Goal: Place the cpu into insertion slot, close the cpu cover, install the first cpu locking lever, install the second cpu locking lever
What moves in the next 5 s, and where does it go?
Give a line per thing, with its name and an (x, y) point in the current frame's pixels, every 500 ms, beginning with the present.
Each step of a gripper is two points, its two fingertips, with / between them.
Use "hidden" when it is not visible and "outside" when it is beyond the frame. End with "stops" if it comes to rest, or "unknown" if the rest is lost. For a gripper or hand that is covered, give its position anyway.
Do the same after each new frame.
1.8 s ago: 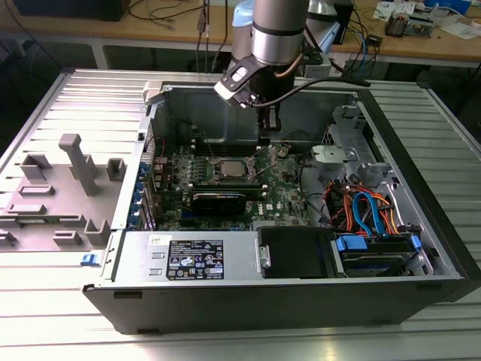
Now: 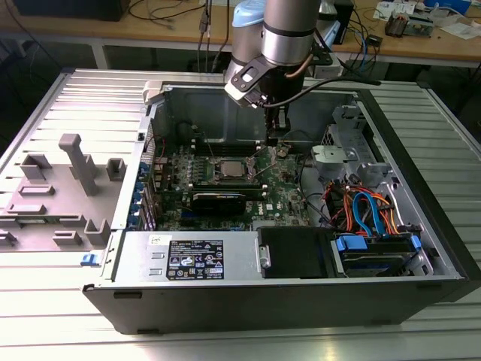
gripper: (270, 144)/(270, 144) (273, 145)/(273, 145) (278, 147)/(278, 147) (282, 150)/(282, 150) (281, 153)/(281, 153) (281, 153)/(281, 153) (284, 151)/(284, 151) (284, 155)/(284, 154) (281, 155)/(281, 155) (275, 154)/(275, 154) (269, 154)/(269, 154)

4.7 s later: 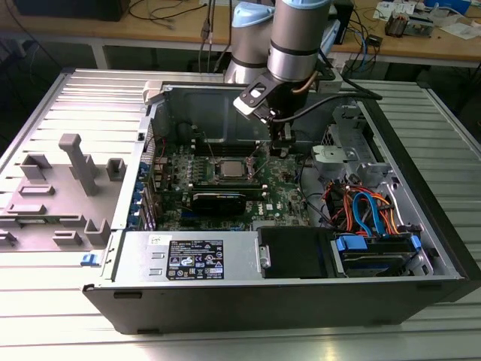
gripper: (273, 154)/(273, 154) (267, 154)/(267, 154) (266, 154)/(266, 153) (265, 154)/(265, 153) (265, 154)/(265, 153) (264, 154)/(264, 154) stops

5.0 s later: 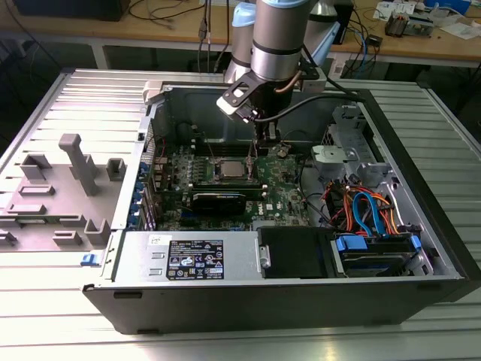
metal CPU cover: (250, 165) (249, 165) (249, 165) (249, 165) (237, 167) (232, 168) stops
metal CPU locking lever: (253, 159) (253, 159) (253, 159) (252, 159) (251, 159) (251, 159) (250, 159) (249, 159) (246, 160) (243, 160) (242, 161)
gripper: (261, 154)/(261, 154) (261, 154)/(261, 154) (260, 154)/(260, 154) (259, 154)/(259, 154) (258, 154)/(258, 154) (258, 154)/(258, 154) (257, 154)/(257, 154) (254, 155)/(254, 155) (250, 156)/(250, 156) (246, 157)/(246, 157) (243, 158)/(243, 157)

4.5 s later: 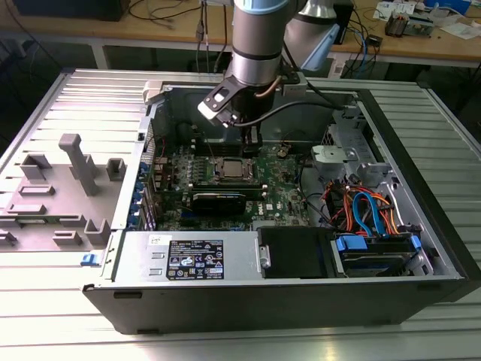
metal CPU locking lever: (243, 160) (242, 161) (241, 161) (241, 161) (241, 161) (240, 161) (240, 161) (238, 162) (236, 164) (234, 166) (233, 168)
gripper: (246, 157)/(246, 157) (243, 158)/(243, 157) (242, 158)/(242, 158) (242, 158)/(242, 158) (241, 158)/(241, 158) (240, 158)/(240, 158) (240, 158)/(240, 158) (237, 158)/(237, 158) (232, 159)/(232, 159) (228, 163)/(228, 162) (225, 165)/(225, 165)

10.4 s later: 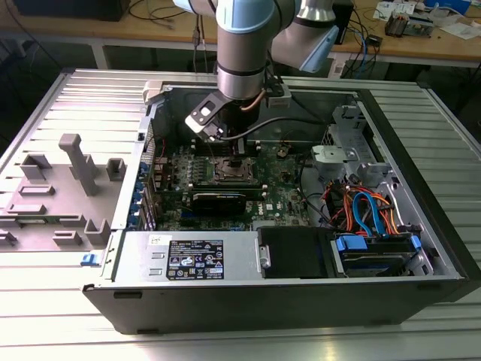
gripper: (235, 166)/(235, 165) (235, 166)/(235, 165) (237, 166)/(237, 165) (238, 166)/(238, 165) (239, 166)/(239, 165) (239, 166)/(239, 165) (239, 166)/(239, 165) (240, 162)/(240, 162) (240, 157)/(240, 157) (240, 154)/(240, 154) (241, 153)/(240, 153)

